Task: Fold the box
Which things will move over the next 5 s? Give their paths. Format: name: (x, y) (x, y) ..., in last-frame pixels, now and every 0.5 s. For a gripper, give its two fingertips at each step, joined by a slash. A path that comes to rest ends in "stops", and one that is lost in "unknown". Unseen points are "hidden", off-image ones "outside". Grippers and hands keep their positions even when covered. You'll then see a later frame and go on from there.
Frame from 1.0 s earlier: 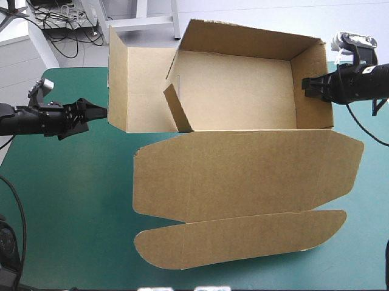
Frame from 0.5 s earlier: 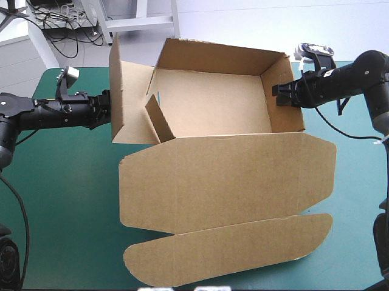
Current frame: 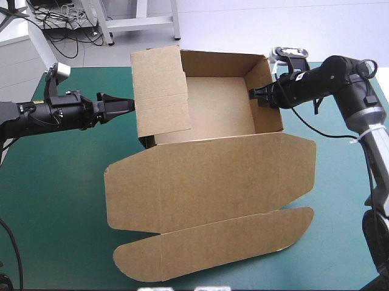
brown cardboard box: (207, 165) (175, 174) (169, 181) (166, 186) (184, 193) (197, 206) (194, 209) (192, 211) stops
left gripper: (135, 103)/(135, 107) (130, 111)/(130, 116) (118, 129)/(118, 134) (107, 138)/(105, 143) (122, 146)/(120, 150) (145, 156)/(142, 159) (149, 155)/(147, 159) (154, 154)/(151, 158) (151, 139)/(148, 142) (141, 110)/(137, 114) (85, 112)/(83, 118)
right gripper: (259, 103)/(267, 103) (224, 107)/(232, 107) (213, 115)/(220, 115) (210, 120)/(217, 120) (227, 129)/(234, 129) (243, 150)/(249, 150) (241, 153)/(248, 153) (239, 156)/(247, 156) (236, 145)/(248, 146) (234, 124)/(251, 124) (234, 144)/(252, 143)

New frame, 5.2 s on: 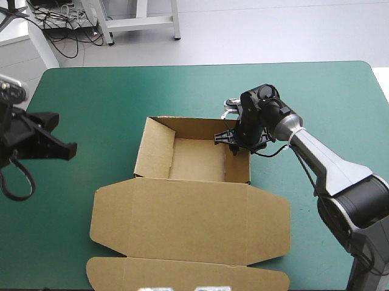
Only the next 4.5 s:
brown cardboard box: (191, 212) (190, 214) (222, 200) (297, 179) (327, 178) (330, 181) stops
left gripper: (58, 115)/(57, 121) (68, 222)/(70, 225) (74, 251)/(76, 255) (75, 252)/(77, 255) (75, 251)/(77, 254) (75, 251)/(78, 253) (76, 249)/(78, 252) (76, 247)/(79, 249) (76, 244)/(79, 247) (77, 242)/(80, 245)
right gripper: (234, 155)/(253, 153) (236, 157)/(242, 156) (269, 139)/(274, 138) (340, 122)/(346, 124) outside outside outside outside outside (331, 252)/(342, 251)

